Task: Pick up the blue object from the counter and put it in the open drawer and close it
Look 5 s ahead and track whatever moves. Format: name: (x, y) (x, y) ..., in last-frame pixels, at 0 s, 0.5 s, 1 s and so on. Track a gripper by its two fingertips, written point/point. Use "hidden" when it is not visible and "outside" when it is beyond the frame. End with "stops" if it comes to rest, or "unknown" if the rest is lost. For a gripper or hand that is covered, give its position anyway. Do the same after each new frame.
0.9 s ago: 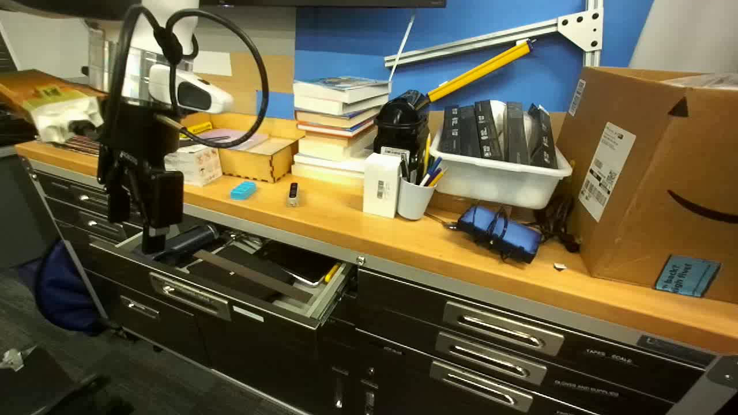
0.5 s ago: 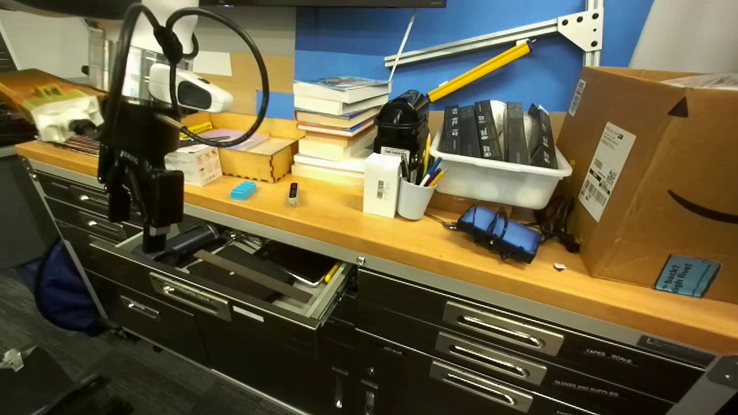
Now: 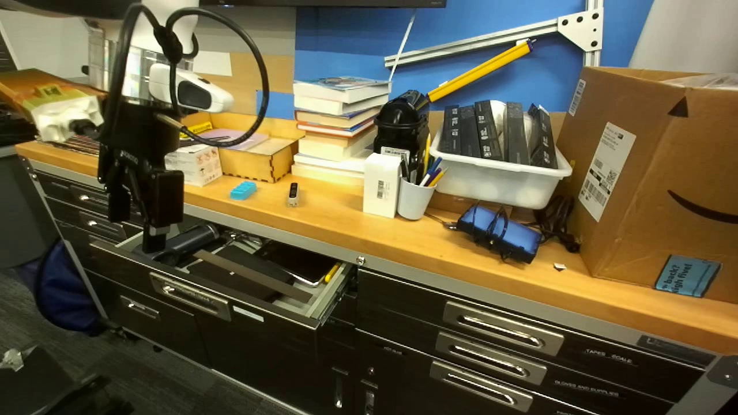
light blue toy brick: (243, 190) (243, 190) (243, 190) (243, 190) (242, 190) (240, 192) (236, 206) (225, 230) (235, 254) (240, 261) (245, 256)
gripper: (154, 250)/(122, 223) (197, 220)/(166, 201) (223, 200)/(193, 188) (238, 200)/(210, 190) (252, 194)/(229, 188) (255, 191)/(245, 189) (247, 209)/(237, 205) (235, 239)/(227, 233) (239, 250)/(227, 239) (220, 266)/(200, 252) (200, 310)/(174, 295)

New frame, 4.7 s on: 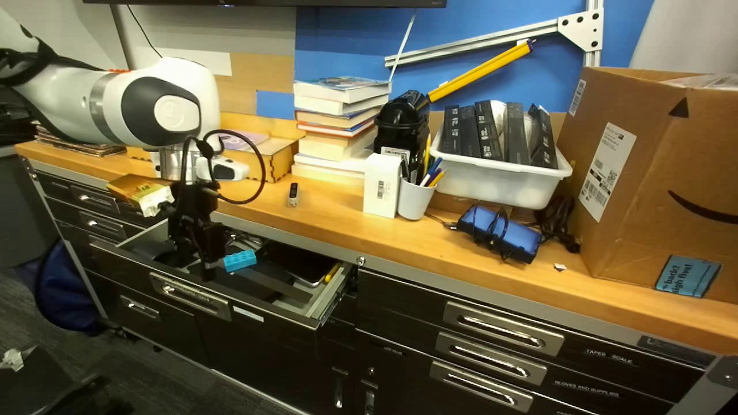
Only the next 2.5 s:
light blue toy brick: (240, 261) (248, 253) (256, 246) (264, 239) hidden hidden
black drawer with silver handle: (226, 278) (236, 273) (246, 268) (257, 262) (269, 255) (269, 255)
gripper: (210, 278)/(187, 264) (201, 325)/(175, 308) (214, 317)/(200, 303) (238, 275)/(235, 272) (255, 259)/(254, 258) (251, 256)/(250, 254)

